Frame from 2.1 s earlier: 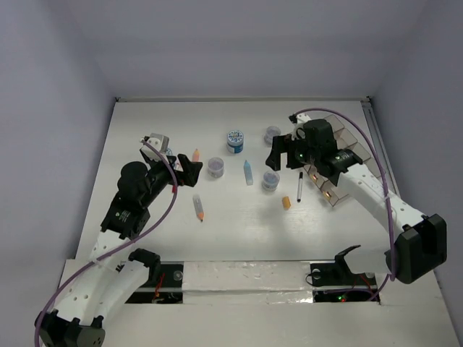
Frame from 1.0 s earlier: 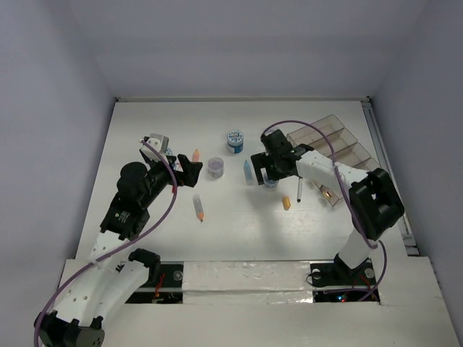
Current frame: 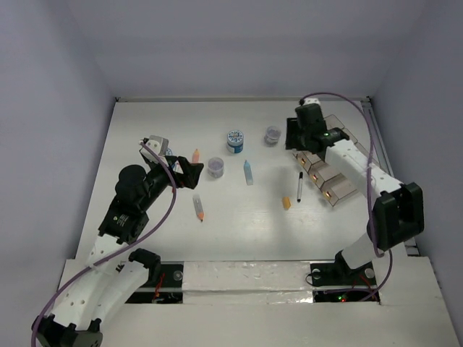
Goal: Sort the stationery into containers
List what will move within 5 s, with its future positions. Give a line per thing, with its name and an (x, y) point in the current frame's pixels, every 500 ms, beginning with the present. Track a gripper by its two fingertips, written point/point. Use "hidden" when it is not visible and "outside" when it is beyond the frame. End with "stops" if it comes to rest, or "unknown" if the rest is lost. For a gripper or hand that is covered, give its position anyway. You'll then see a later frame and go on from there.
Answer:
clear jar of bluish clips: hidden (351, 147) (349, 136) (345, 138) (343, 140) (341, 144) hidden hidden hidden hidden (341, 144)
clear jar of purple clips: (272, 135) (272, 135) (272, 135) (272, 135) (272, 135) (272, 135) (272, 135) (272, 135) (271, 135) (281, 127) (333, 136)
robot's left gripper: (177, 156)/(203, 164) (186, 160)/(211, 169) (185, 161)/(210, 170) (185, 161)/(210, 169) (185, 161)/(210, 170) (182, 161)/(208, 168) stops
robot's right gripper: (290, 143)/(307, 143) (345, 144)/(361, 150) (345, 131)/(361, 137) (340, 134)/(354, 139) (337, 134)/(356, 141) (309, 113)/(331, 117) (267, 118)/(284, 115) (265, 134)/(281, 130) (264, 138)/(276, 135) (274, 118)/(289, 116) (325, 135)/(340, 138)

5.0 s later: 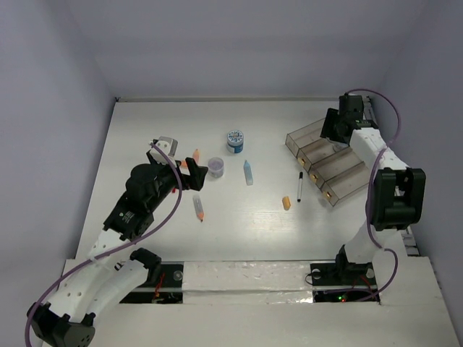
clear jar of purple clips: (333, 136) (330, 143) (330, 145) (328, 148) hidden (328, 148) (328, 148) (328, 148) hidden hidden hidden
clear jar of purple clips: (216, 167) (216, 167) (216, 167) (216, 167) (216, 167) (216, 167) (221, 164) (318, 139) (313, 151) (312, 155) (312, 155)
robot's left gripper: (181, 161)/(207, 167) (181, 161)/(207, 167) (181, 161)/(207, 167) (181, 161)/(207, 167) (171, 160)/(198, 163) stops
robot's right gripper: (325, 135)/(340, 138) (324, 141)/(338, 144) (323, 143)/(341, 147) (309, 134)/(331, 139) (223, 165)/(242, 155) (207, 173)/(224, 163) (216, 163)/(229, 156) (311, 133)/(327, 135) (309, 145)/(325, 147) (307, 144)/(329, 149) (256, 142)/(277, 138)

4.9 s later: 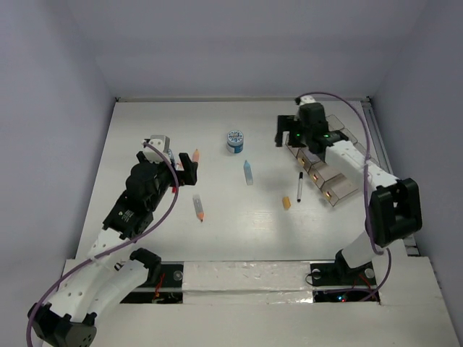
blue tub with patterned lid: (235, 142) (235, 142) (236, 142) (258, 141) (354, 142) (358, 153) (357, 154) stops
robot's left gripper: (168, 160)/(196, 162) (168, 161)/(195, 162) (169, 161)/(196, 162) (170, 160)/(197, 163) (173, 162)/(200, 168) (175, 163)/(202, 171) (177, 164)/(204, 172) stops
robot's right gripper: (274, 139)/(296, 138) (229, 153)/(248, 146) (228, 141)/(245, 136) (239, 140)/(254, 136) (349, 129)/(366, 138) (355, 143)/(372, 151) (353, 144)/(369, 152) (349, 143)/(368, 153) (348, 138)/(370, 148) (343, 148)/(366, 154) (343, 150)/(364, 153)

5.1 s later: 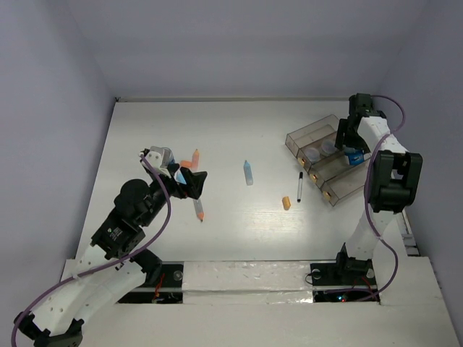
blue tub with patterned lid: (166, 158) (166, 158) (166, 158) (166, 158) (166, 158) hidden (166, 158) (164, 160) (163, 161) hidden (295, 140)
robot's left gripper: (180, 164)/(207, 172) (180, 164)/(207, 172) (180, 164)/(207, 172) (181, 164)/(207, 172) (181, 164)/(208, 172) (171, 160)/(198, 162) (153, 169)/(179, 163) (155, 157)/(177, 150) (153, 158)/(168, 154) (158, 136)/(175, 132) (257, 131)/(274, 134)
robot's right gripper: (344, 150)/(364, 153) (348, 142)/(366, 145) (354, 145)/(371, 152) (351, 143)/(367, 152) (348, 143)/(368, 156) (312, 132)/(332, 140) (275, 164)/(291, 161) (272, 173)/(286, 166) (272, 173)/(286, 166) (280, 167)/(297, 163) (332, 136)/(353, 135)

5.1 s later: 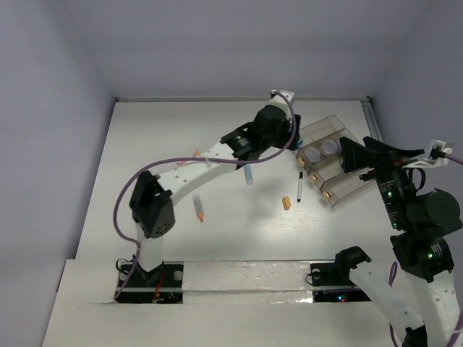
blue tub with patterned lid: (295, 140) (333, 156) (332, 162) (330, 166) (329, 168) stops
robot's left gripper: (282, 133)/(299, 137) (323, 148)/(337, 155) (322, 152)/(336, 159) (324, 155)/(338, 163) (323, 156)/(337, 165) (319, 151)/(341, 164) (226, 97)/(254, 98) (176, 140)/(205, 139) (160, 160)/(190, 159) (170, 161)/(199, 165) (175, 162)/(203, 167)
robot's right gripper: (341, 135)/(362, 134) (348, 140)/(369, 141) (344, 143)/(365, 143) (342, 143)/(363, 144) (340, 143)/(361, 144) (340, 142)/(360, 144) (326, 141)/(348, 140) (260, 165)/(274, 160) (271, 170)/(280, 170) (297, 185)/(305, 187) (298, 190)/(303, 191)

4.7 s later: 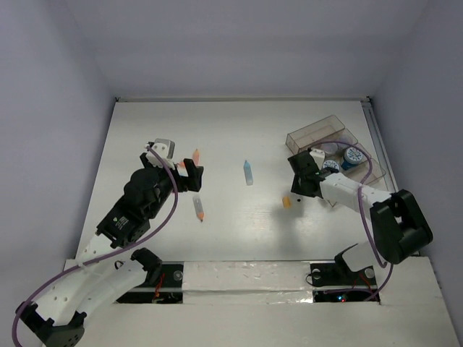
black-capped white marker: (300, 187) (298, 185) (291, 169) hidden (327, 128) (324, 133) (317, 138) (313, 140) stops
robot's left gripper: (174, 162)/(202, 167) (174, 161)/(202, 166) (174, 161)/(202, 166) (174, 161)/(202, 166) (175, 162)/(203, 166) (176, 161)/(204, 166) (176, 161)/(204, 166) (168, 165)/(191, 164) (166, 178)/(173, 177) (170, 185)/(176, 184) (172, 184)/(174, 183)
robot's right gripper: (298, 188)/(306, 190) (298, 189)/(300, 189) (293, 177)/(295, 178) (295, 130)/(297, 131) (324, 126)/(325, 128) (321, 132)/(322, 134) (318, 130)/(321, 135) (311, 121)/(316, 128) (299, 136)/(305, 139) (297, 150)/(304, 152) (295, 151)/(301, 153)

